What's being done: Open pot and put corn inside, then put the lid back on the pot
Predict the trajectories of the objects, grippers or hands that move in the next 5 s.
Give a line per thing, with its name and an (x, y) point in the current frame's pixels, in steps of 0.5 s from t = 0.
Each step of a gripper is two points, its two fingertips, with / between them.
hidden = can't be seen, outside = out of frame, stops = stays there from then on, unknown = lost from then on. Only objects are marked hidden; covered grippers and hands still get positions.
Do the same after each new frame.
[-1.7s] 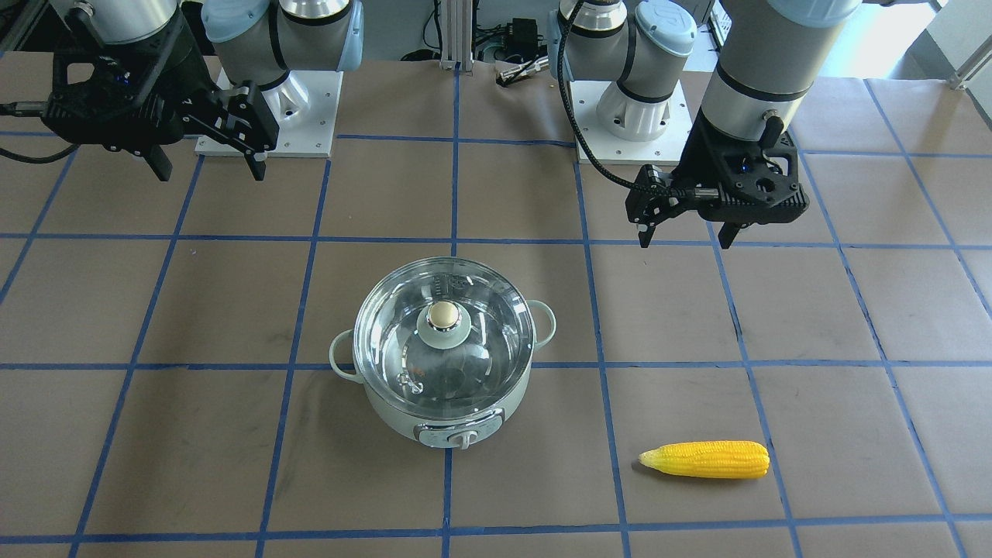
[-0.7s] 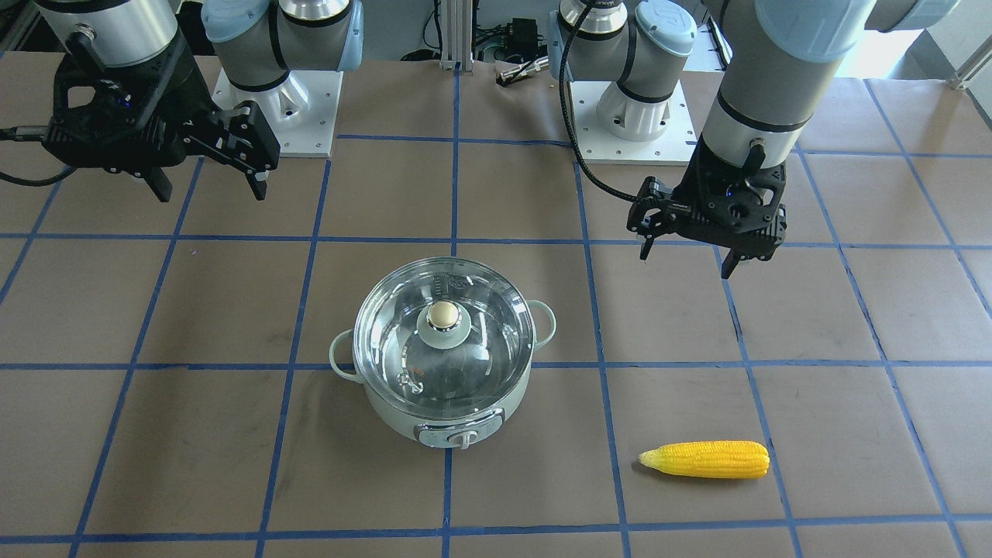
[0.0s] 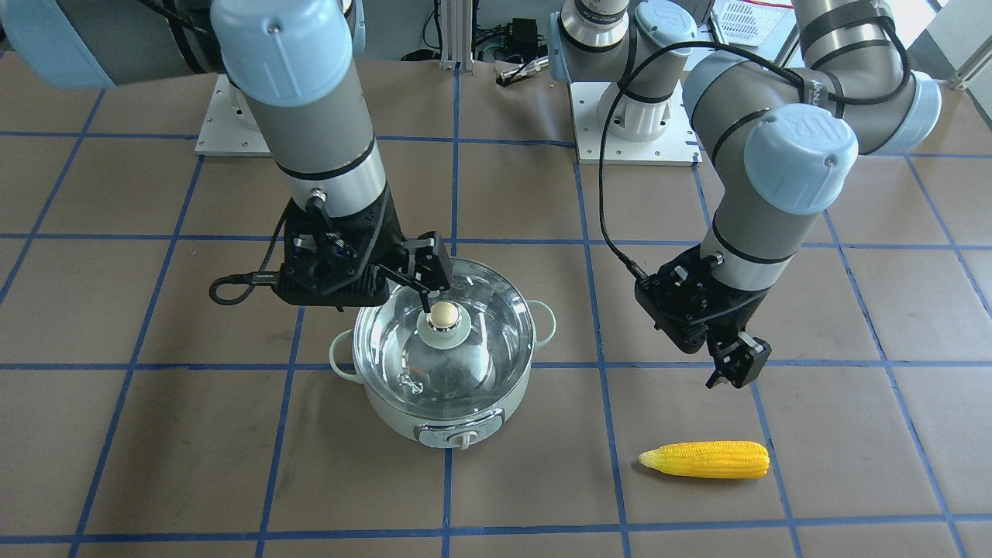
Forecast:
glass pot lid: (443, 332) (443, 332) (443, 332) (440, 332) (430, 333) (419, 334) (336, 321) (210, 298) (137, 285) stops
yellow corn cob: (707, 459) (707, 459) (707, 459) (707, 459) (707, 459) (707, 459) (705, 455) (703, 448) (701, 436) (679, 415) (592, 389)
robot's left gripper: (711, 378)/(663, 326) (766, 430)/(730, 373) (770, 462)/(742, 405) (757, 464)/(734, 407) (748, 468)/(726, 410) (738, 470)/(717, 413) (729, 471)/(709, 414) (720, 468)/(704, 420) (731, 455)/(720, 426) (719, 432)/(705, 404) (583, 384)/(576, 363)
robot's right gripper: (421, 300)/(344, 299) (467, 330)/(397, 326) (486, 330)/(420, 325) (479, 323)/(417, 318) (457, 321)/(422, 318) (456, 318)/(419, 315) (345, 299)/(304, 297) (188, 272)/(143, 271) (153, 261)/(108, 260) stops

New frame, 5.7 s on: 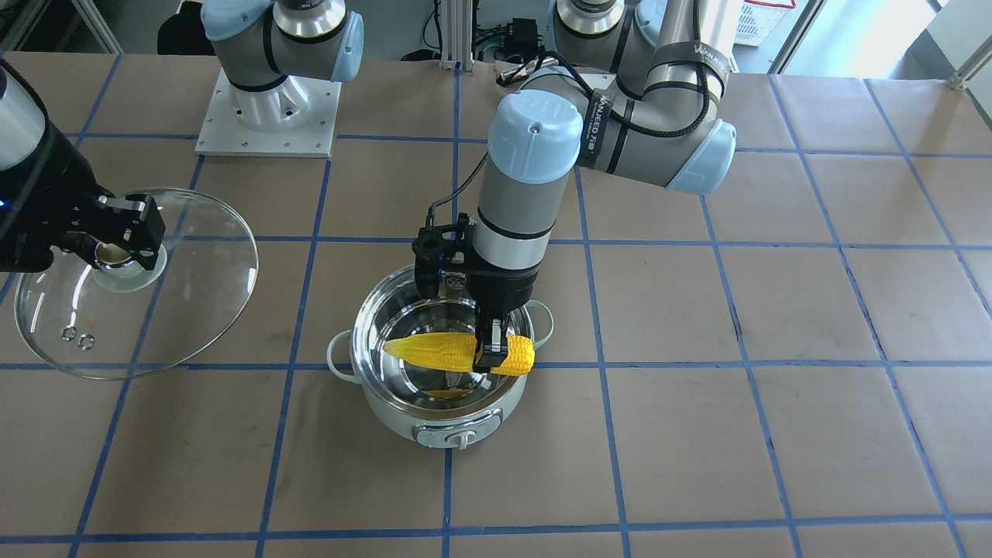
glass pot lid: (136, 284) (137, 284) (138, 284) (148, 283) (250, 300) (353, 316) (416, 325) (456, 328) (453, 329) stops
yellow corn cob: (462, 352) (457, 354) (453, 355) (448, 357) (446, 362) stops
robot's left gripper: (482, 369)/(481, 349) (470, 370)/(469, 350) (475, 379)/(468, 329) (491, 367)/(482, 313) (621, 354)/(586, 295) (673, 306)/(599, 271) (720, 252)/(642, 244) (725, 239)/(653, 240) stops
robot's right gripper: (153, 260)/(107, 259) (155, 260)/(109, 259) (155, 260)/(109, 259) (157, 260)/(112, 259) (201, 266)/(157, 264) (347, 294)/(306, 291) (450, 308)/(412, 305) (465, 320)/(430, 316) stops

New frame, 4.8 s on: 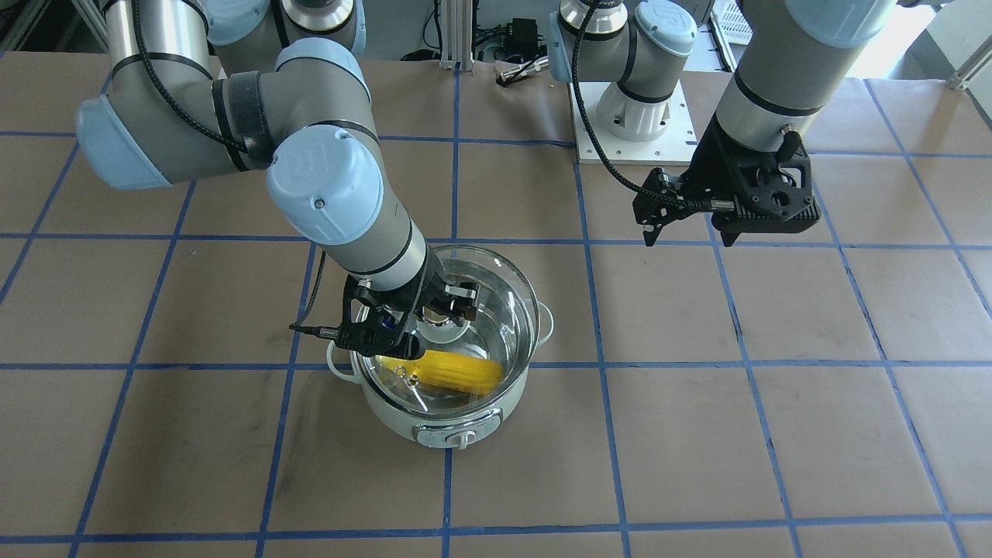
robot's right gripper: (459, 316)/(425, 311) (458, 315)/(424, 310) (457, 314)/(423, 309) (455, 314)/(422, 309) (461, 314)/(412, 307) (459, 312)/(397, 304) (365, 280)/(291, 277) (257, 191)/(171, 187) (253, 184)/(166, 181) (253, 188)/(165, 187) (257, 194)/(169, 196)

